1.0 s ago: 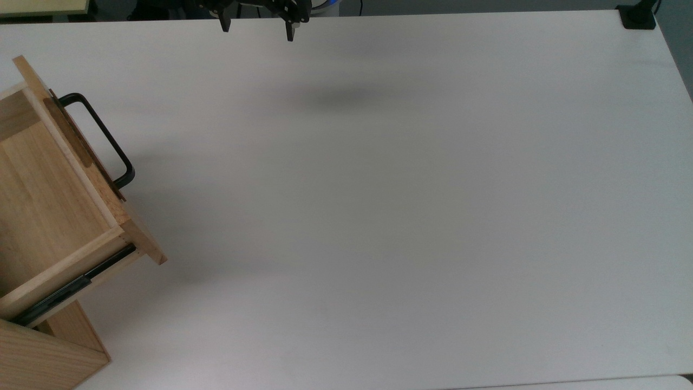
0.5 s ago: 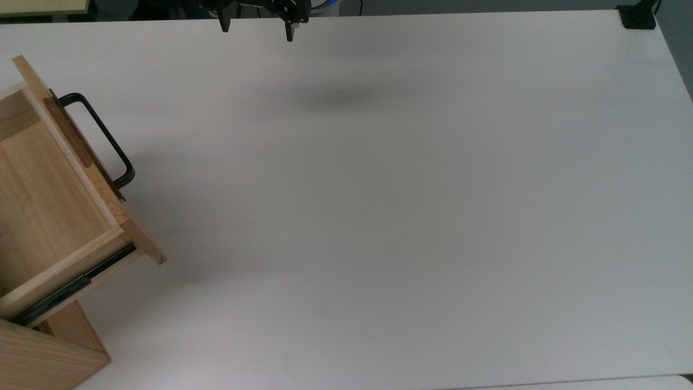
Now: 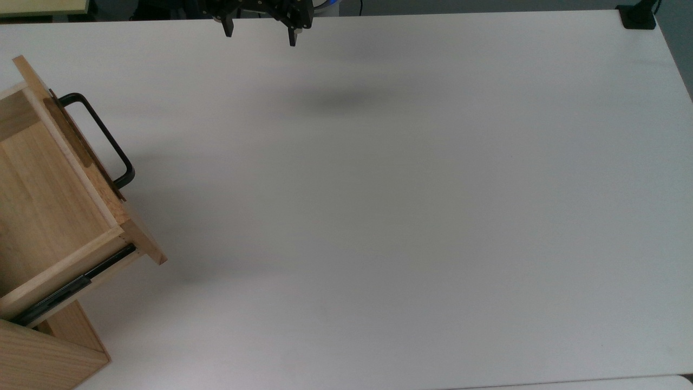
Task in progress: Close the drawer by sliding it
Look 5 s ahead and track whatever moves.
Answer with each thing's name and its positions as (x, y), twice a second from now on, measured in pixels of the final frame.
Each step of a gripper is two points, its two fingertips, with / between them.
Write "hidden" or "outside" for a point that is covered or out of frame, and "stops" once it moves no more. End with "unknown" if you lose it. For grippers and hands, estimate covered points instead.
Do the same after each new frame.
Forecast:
wooden drawer with black handle: (52, 197) (52, 197) (52, 197) (52, 197) (43, 204) (28, 229) (15, 260) (13, 287) stops
gripper: (234, 34)/(292, 43) (249, 39)/(276, 49) (248, 64)/(252, 68) (184, 108)/(186, 110) (98, 132)/(98, 133) (44, 150)/(44, 151) (7, 162)/(7, 163) outside outside (94, 172)/(112, 194) (179, 95)/(237, 114)

